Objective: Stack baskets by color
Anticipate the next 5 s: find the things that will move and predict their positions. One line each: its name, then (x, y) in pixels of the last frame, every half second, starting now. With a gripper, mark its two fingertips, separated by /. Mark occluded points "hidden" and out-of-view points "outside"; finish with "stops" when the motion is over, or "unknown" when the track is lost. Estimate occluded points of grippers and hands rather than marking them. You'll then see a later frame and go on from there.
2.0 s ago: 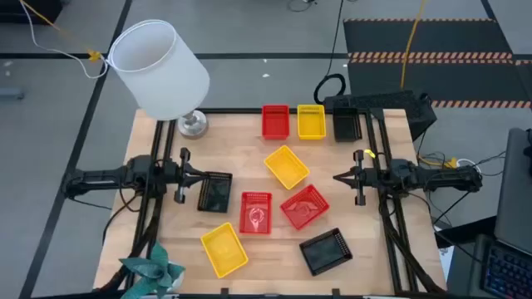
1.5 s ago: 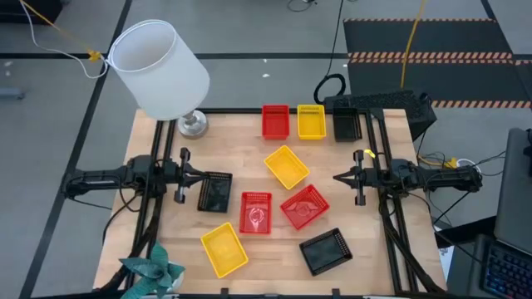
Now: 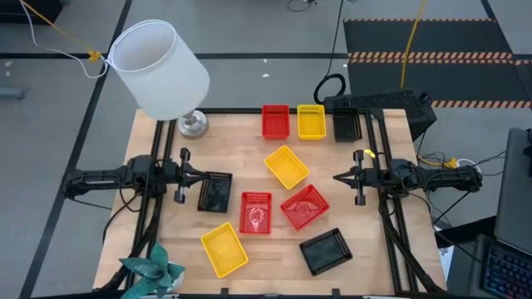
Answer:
robot's left gripper: (208, 176)/(208, 178) (208, 176)/(208, 178) (208, 176)/(208, 178) (208, 176)/(208, 178) (208, 176)/(208, 178) (208, 176)/(208, 178) (208, 174)/(207, 176) (202, 170)/(202, 170) (203, 155)/(203, 156) (221, 170)/(221, 171) (250, 204)/(250, 204)
robot's right gripper: (333, 179)/(333, 179) (333, 178)/(333, 178) (337, 169)/(337, 169) (340, 158)/(340, 158) (340, 150)/(340, 150) (339, 148)/(339, 148) (338, 149)/(338, 149) (337, 149)/(337, 149) (337, 149)/(337, 149) (329, 155)/(329, 155) (322, 168)/(322, 168)

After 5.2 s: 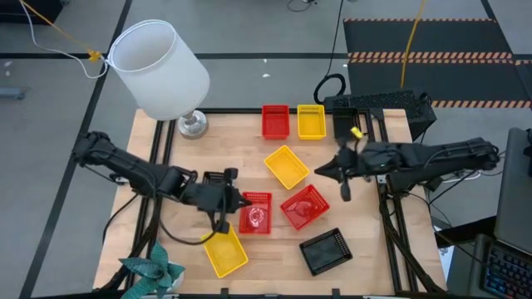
robot's left gripper: (253, 203)/(253, 203) (257, 185)/(257, 186) (259, 186)/(259, 187) (258, 190)/(258, 191) (258, 190)/(258, 191) (258, 190)/(258, 191) (258, 190)/(258, 191) (265, 193)/(265, 195) (274, 205)/(271, 218) (290, 221)/(286, 234) (297, 220)/(293, 231)
robot's right gripper: (315, 172)/(315, 172) (304, 182)/(304, 182) (318, 211)/(318, 210) (317, 225)/(315, 217) (315, 224)/(312, 215) (313, 220)/(311, 213) (315, 214)/(315, 213) (317, 216)/(317, 216) stops

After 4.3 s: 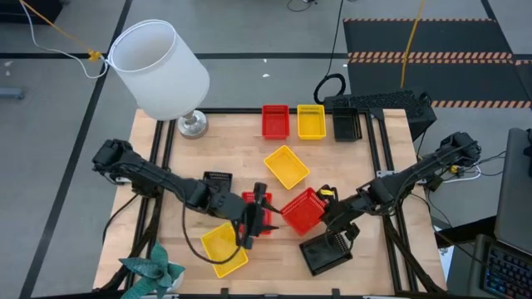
red plastic basket: (304, 211) (305, 211) (305, 212) (305, 212) (303, 212) (302, 202) (300, 192) (290, 178) (282, 161) (274, 143) (272, 127)
robot's left gripper: (283, 215)/(280, 228) (296, 226)/(292, 238) (294, 220)/(290, 231) (293, 224)/(291, 228) (291, 229)/(291, 230) (291, 221)/(291, 222) (289, 211)/(289, 211) (281, 198)/(281, 199) (272, 177)/(272, 178) (272, 154)/(272, 154) (275, 146)/(275, 147)
robot's right gripper: (319, 218)/(319, 218) (319, 219)/(318, 218) (319, 219)/(318, 218) (319, 218)/(318, 218) (315, 218)/(314, 215) (310, 222)/(306, 211) (319, 219)/(315, 204) (324, 218)/(321, 204) (319, 193)/(320, 179) (317, 186)/(319, 173) (313, 174)/(313, 173)

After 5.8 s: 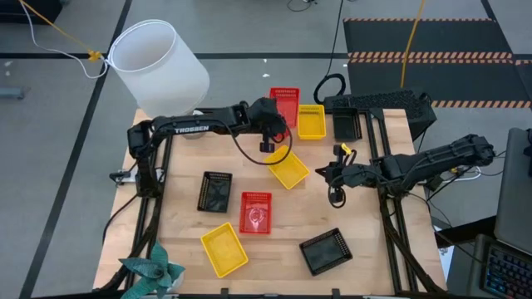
red plastic basket: (283, 108) (279, 108) (278, 110) (278, 112) (278, 115) (276, 119) stops
robot's left gripper: (282, 125)/(282, 126) (279, 125)/(279, 125) (279, 126)/(279, 127) (277, 128)/(277, 130) (277, 131)/(277, 132) (277, 130)/(277, 132) (277, 129)/(277, 132) (276, 126)/(277, 133) (274, 127)/(274, 133) (268, 150)/(268, 157) (265, 154)/(264, 161)
robot's right gripper: (316, 170)/(316, 170) (316, 170)/(316, 170) (315, 170)/(315, 170) (315, 170)/(315, 170) (315, 170)/(315, 170) (315, 170)/(315, 170) (315, 170)/(315, 170) (315, 170)/(315, 170) (315, 170)/(315, 170) (311, 173)/(311, 173) (309, 181)/(309, 181)

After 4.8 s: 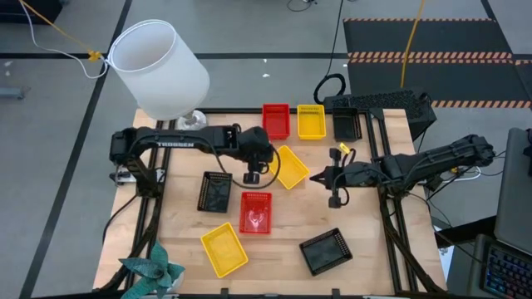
yellow plastic basket: (287, 167) (287, 167) (287, 167) (287, 167) (287, 167) (287, 167) (290, 166) (292, 167) (300, 150) (308, 129) (313, 108)
robot's left gripper: (268, 157)/(267, 164) (261, 150)/(260, 156) (252, 152)/(251, 158) stops
robot's right gripper: (310, 178)/(310, 178) (305, 183)/(305, 183) (300, 179)/(300, 177) (297, 183)/(295, 176) (294, 184)/(291, 177) (295, 183)/(293, 180) (295, 184)/(295, 183) (297, 184)/(297, 183) (304, 167)/(304, 167) (309, 147)/(309, 147) (314, 125)/(314, 125)

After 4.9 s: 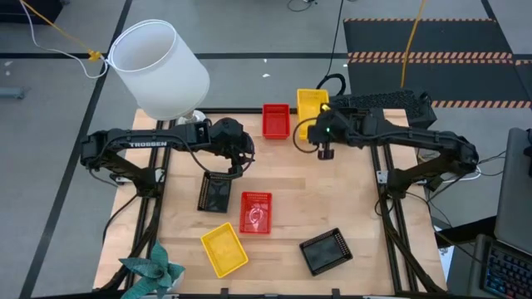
yellow plastic basket: (313, 109) (314, 107) (312, 109) (312, 112) (312, 114) (312, 117) (312, 120) stops
robot's left gripper: (254, 154)/(254, 160) (254, 154)/(254, 160) (254, 154)/(254, 160) (254, 154)/(254, 160) (254, 154)/(254, 160) (254, 154)/(254, 160) (254, 154)/(254, 160) (254, 154)/(254, 161) (247, 160)/(247, 166) (240, 176)/(240, 183) (208, 193)/(207, 199)
robot's right gripper: (312, 128)/(312, 128) (312, 123)/(312, 122) (309, 124)/(309, 123) (309, 125)/(309, 124) (309, 128)/(309, 128) (310, 128)/(310, 126) (309, 130)/(309, 126) (307, 134)/(308, 126) (307, 145)/(309, 137) (318, 154)/(320, 145) (325, 162)/(326, 152)

